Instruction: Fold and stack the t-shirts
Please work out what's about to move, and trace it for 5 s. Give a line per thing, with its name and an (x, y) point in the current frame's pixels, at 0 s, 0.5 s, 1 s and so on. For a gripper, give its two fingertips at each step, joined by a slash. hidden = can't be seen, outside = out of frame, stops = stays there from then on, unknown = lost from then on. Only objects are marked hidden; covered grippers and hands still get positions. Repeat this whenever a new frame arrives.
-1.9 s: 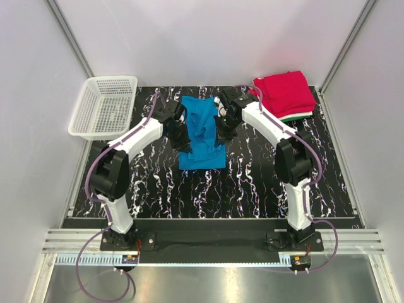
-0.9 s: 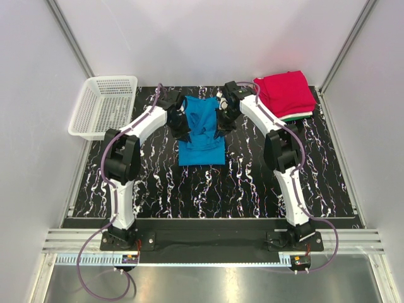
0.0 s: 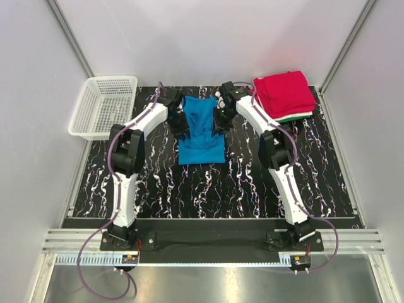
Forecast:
robot's left gripper: (186, 139)/(190, 137) (181, 127)/(186, 125) (179, 143)/(184, 140) (179, 140)/(185, 138) (181, 136)/(187, 133) (182, 137)/(187, 134) (180, 144)/(186, 141) (184, 140)/(190, 138) (185, 142)/(191, 140) (185, 143)/(191, 140) (185, 147)/(190, 145)
robot's right gripper: (213, 136)/(216, 136) (218, 127)/(221, 127) (222, 139)/(227, 140) (220, 135)/(226, 137) (218, 134)/(226, 136) (215, 127)/(222, 129) (214, 128)/(222, 130) (215, 131)/(222, 133) (216, 132)/(223, 134) (216, 132)/(224, 134) (219, 134)/(226, 136)

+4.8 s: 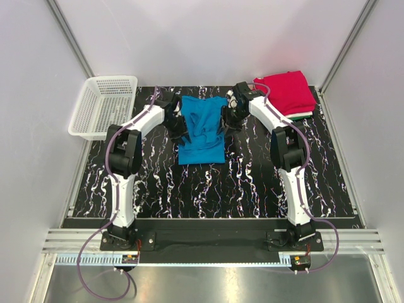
robot's left gripper: (185, 144)/(190, 142) (188, 142)/(190, 141) (191, 131)/(191, 131) (185, 131)/(190, 128) (182, 139)/(189, 135) (189, 142)/(197, 139) (195, 151)/(198, 150) (194, 158)/(196, 158) stops
robot's right gripper: (218, 134)/(225, 136) (219, 134)/(227, 136) (219, 134)/(226, 136) (218, 130)/(225, 132) (216, 143)/(223, 145) (209, 145)/(216, 146) (206, 142)/(213, 143) (204, 136)/(210, 137) (210, 122)/(216, 123) (213, 115)/(219, 116) (215, 110)/(222, 111)

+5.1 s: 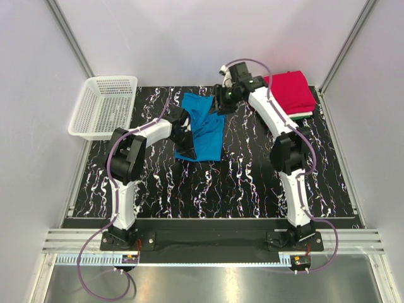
blue t-shirt: (201, 128) (201, 128) (200, 128) (200, 127) (199, 127) (199, 128) (201, 136) (202, 153) (201, 163) (201, 167) (201, 167)
robot's left gripper: (194, 158)/(196, 158) (194, 158)/(196, 157) (192, 157)/(193, 157) (192, 158)/(193, 157) (192, 158)/(193, 158) (192, 160)/(194, 159) (197, 169)/(199, 168) (198, 190)/(200, 189) (197, 201)/(202, 201) (191, 150)/(199, 148) (167, 186)/(177, 182)
robot's right gripper: (209, 114)/(217, 115) (204, 138)/(211, 138) (201, 138)/(208, 139) (197, 129)/(204, 130) (199, 126)/(206, 126) (203, 119)/(211, 120) (210, 118)/(218, 118) (211, 109)/(220, 109) (216, 109)/(226, 109) (230, 134)/(241, 134) (238, 184)/(249, 186)

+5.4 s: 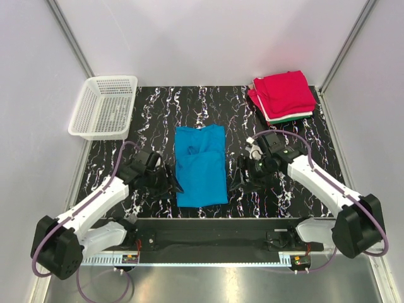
robot's left gripper: (172, 196)/(183, 191) (177, 196)/(187, 190) (171, 204)/(182, 198) (174, 204)/(183, 198) (178, 202)/(187, 196) (176, 201)/(186, 195) (171, 199)/(182, 193) (180, 198)/(189, 192) (182, 198)/(191, 193) stops
robot's right gripper: (231, 189)/(243, 192) (221, 182)/(233, 188) (221, 187)/(233, 194) (221, 190)/(232, 197) (220, 193)/(231, 202) (217, 191)/(227, 199) (216, 190)/(227, 198) (216, 189)/(226, 197) (212, 187)/(221, 194) (211, 188)/(219, 194) (222, 194)/(233, 199)

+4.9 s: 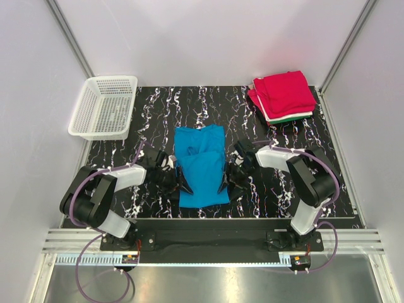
blue t-shirt: (201, 167) (201, 167) (200, 166) (200, 165) (200, 164) (199, 163) (199, 163) (200, 160) (201, 153) (201, 143) (201, 134)
robot's left gripper: (184, 199)/(193, 193) (184, 199)/(193, 193) (184, 199)/(193, 193) (183, 199)/(192, 193) (175, 206)/(186, 201) (179, 208)/(190, 202) (182, 203)/(189, 199) (184, 197)/(184, 197) (185, 176)/(185, 176) (183, 151)/(183, 151) (183, 135)/(183, 135)
robot's right gripper: (219, 193)/(230, 198) (220, 196)/(231, 201) (220, 197)/(222, 197) (222, 195)/(222, 195) (221, 193)/(221, 193) (220, 191)/(220, 191) (220, 191)/(220, 191) (220, 189)/(220, 189) (217, 180)/(217, 180) (216, 159)/(216, 159) (215, 139)/(215, 139)

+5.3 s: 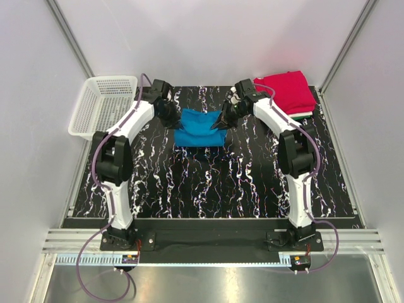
blue t-shirt: (201, 129) (203, 124) (204, 121) (205, 121) (207, 121) (208, 122) (208, 122) (208, 122) (206, 122) (206, 123) (204, 131)
robot's left gripper: (182, 128)/(182, 128) (188, 118)/(188, 118) (193, 119)/(193, 119) (198, 119)/(202, 116) (198, 121)/(205, 116) (187, 122)/(194, 117) (188, 118)/(195, 114) (195, 132)/(202, 128) (193, 132)/(200, 129) (197, 136)/(197, 136) (199, 145)/(199, 145)
robot's right gripper: (213, 130)/(213, 130) (213, 125)/(213, 125) (211, 122)/(211, 122) (213, 127)/(213, 128) (215, 115)/(219, 119) (219, 107)/(223, 110) (215, 99)/(219, 101) (213, 123)/(217, 125) (213, 134)/(214, 135) (213, 138)/(213, 138) (215, 145)/(215, 145)

